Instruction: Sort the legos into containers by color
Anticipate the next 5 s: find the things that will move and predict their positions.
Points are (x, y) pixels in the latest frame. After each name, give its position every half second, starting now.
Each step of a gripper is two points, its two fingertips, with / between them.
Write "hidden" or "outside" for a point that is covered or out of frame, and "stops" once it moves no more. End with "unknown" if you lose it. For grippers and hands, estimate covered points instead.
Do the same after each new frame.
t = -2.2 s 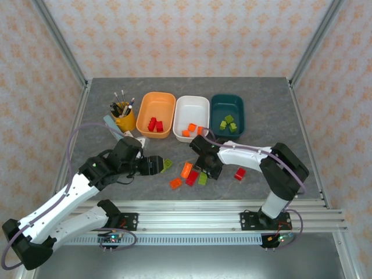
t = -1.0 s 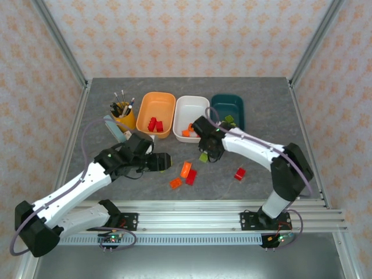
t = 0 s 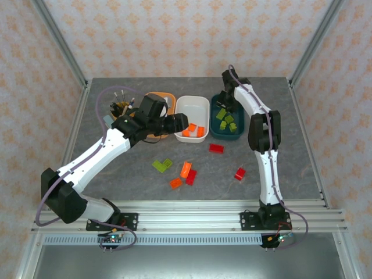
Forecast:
red rectangular lego: (191, 178) (191, 178) (191, 178) (191, 178) (191, 178) (191, 178) (190, 178) hidden hidden (163, 113) (165, 116)
robot's left gripper: (173, 126)/(186, 123) (172, 126)/(185, 123) (172, 133)/(186, 132) (181, 174)/(195, 177) (186, 176)/(199, 178) (186, 178)/(198, 180) (186, 180)/(197, 182) (191, 179)/(197, 180) (190, 144)/(197, 143) (161, 114)/(167, 112) (164, 119)/(169, 118)
robot's right gripper: (220, 106)/(227, 110) (221, 96)/(230, 101) (218, 117)/(229, 121) (216, 163)/(227, 166) (220, 160)/(232, 164) (220, 161)/(233, 166) (224, 158)/(237, 163) (224, 157)/(237, 163) (226, 139)/(238, 144) (191, 119)/(203, 125) (184, 109)/(195, 116)

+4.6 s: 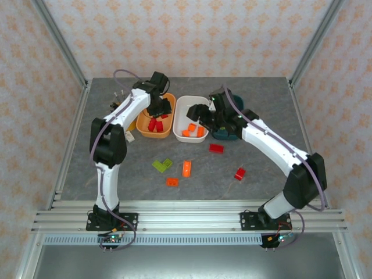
red rectangular lego: (163, 113) (166, 117) (166, 120) (166, 121) (166, 121) (166, 121) (166, 121) (166, 121) (166, 121) hidden hidden
small green lego: (167, 163) (167, 163) (167, 163) hidden hidden hidden (175, 159) (177, 159) hidden (227, 130) (229, 130)
robot's left gripper: (161, 116)/(167, 114) (163, 120)/(169, 118) (160, 119)/(170, 116) (136, 130)/(150, 124) (122, 159)/(135, 152) (121, 160)/(134, 153) (121, 160)/(134, 153) (128, 159)/(141, 153) (164, 145)/(177, 143) (175, 133)/(188, 131) (170, 137)/(185, 134)
robot's right gripper: (189, 115)/(199, 122) (185, 109)/(195, 116) (185, 111)/(195, 118) (168, 145)/(179, 142) (164, 165)/(175, 158) (165, 166)/(173, 160) (169, 161)/(174, 158) (175, 156)/(179, 154) (211, 118)/(215, 119) (220, 129)/(223, 130) (219, 117)/(227, 119)

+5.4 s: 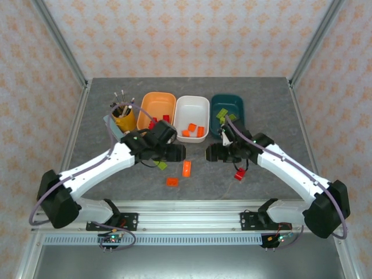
long orange lego: (187, 169) (187, 169) (186, 155) (188, 121) (187, 116) (185, 119) stops
robot's left gripper: (167, 154)/(182, 155) (179, 166)/(194, 169) (184, 167)/(190, 168) (184, 116)/(191, 115) (183, 115)/(189, 115) (181, 116)/(189, 117) (176, 105)/(189, 104) (128, 145)/(143, 138) (108, 169)/(122, 160) (108, 172)/(122, 163) (110, 171)/(125, 163)
robot's right gripper: (209, 156)/(223, 156) (213, 165)/(226, 166) (215, 165)/(228, 167) (212, 135)/(225, 139) (206, 103)/(217, 110) (205, 105)/(215, 113) (204, 112)/(216, 117) (166, 150)/(178, 145) (156, 163)/(167, 156) (158, 168)/(167, 162) (160, 166)/(166, 162)

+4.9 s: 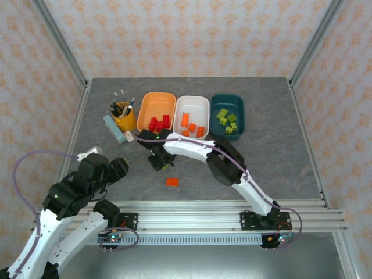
green rectangular lego: (163, 163) (164, 161) (175, 149) (205, 128) (219, 123) (219, 127) (219, 129) hidden hidden hidden hidden
robot's left gripper: (109, 172)/(124, 163) (116, 169)/(130, 162) (135, 165)/(149, 159) (157, 155)/(171, 151) (187, 128)/(201, 125) (190, 128)/(204, 125) (202, 136)/(217, 136) (208, 150)/(228, 155) (208, 148)/(227, 152) (208, 146)/(223, 149) (209, 148)/(221, 150)
robot's right gripper: (159, 167)/(166, 162) (161, 165)/(165, 162) (173, 150)/(177, 148) (200, 129)/(204, 128) (219, 122)/(224, 122) (214, 125)/(224, 127) (230, 119)/(240, 123) (239, 146)/(252, 154) (243, 152)/(257, 162) stops

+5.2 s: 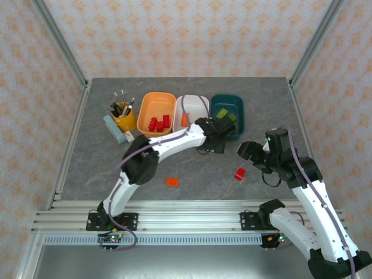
short orange lego: (172, 182) (172, 182) (172, 182) (172, 182) (172, 182) hidden (172, 182) hidden hidden (196, 116) (197, 117)
robot's left gripper: (205, 146)/(218, 148) (165, 112)/(177, 109) (154, 104)/(165, 101) (150, 112)/(164, 108) (144, 100)/(162, 93) (116, 151)/(136, 141) (101, 177)/(120, 164) (104, 176)/(123, 164) (125, 158)/(141, 146) (144, 132)/(160, 122) (152, 124)/(168, 115)
robot's right gripper: (241, 150)/(254, 159) (212, 123)/(224, 127) (187, 105)/(199, 109) (186, 110)/(198, 114) (174, 136)/(187, 134) (171, 183)/(180, 170) (170, 188)/(177, 174) (172, 183)/(175, 178) (184, 148)/(189, 145) (192, 114)/(197, 114) (191, 117)/(202, 117)

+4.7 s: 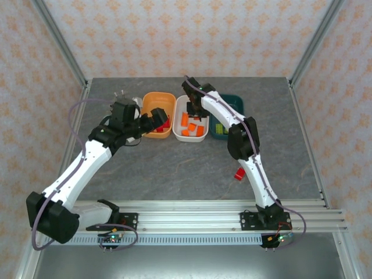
robot's left gripper: (149, 126)/(165, 117) (150, 125)/(167, 115) (179, 131)/(199, 130) (211, 157)/(229, 165) (231, 168)/(247, 176) (235, 171)/(247, 177) (237, 173)/(243, 176) (222, 154)/(227, 156) (181, 118)/(187, 117) (162, 102)/(168, 101) (162, 100)/(168, 99)
robot's right gripper: (193, 116)/(200, 116) (191, 115)/(203, 115) (212, 123)/(224, 126) (247, 151)/(260, 158) (266, 171)/(278, 180) (269, 177)/(281, 186) (267, 176)/(279, 184) (254, 164)/(265, 172) (222, 123)/(233, 131) (203, 105)/(213, 115) (200, 103)/(209, 113)

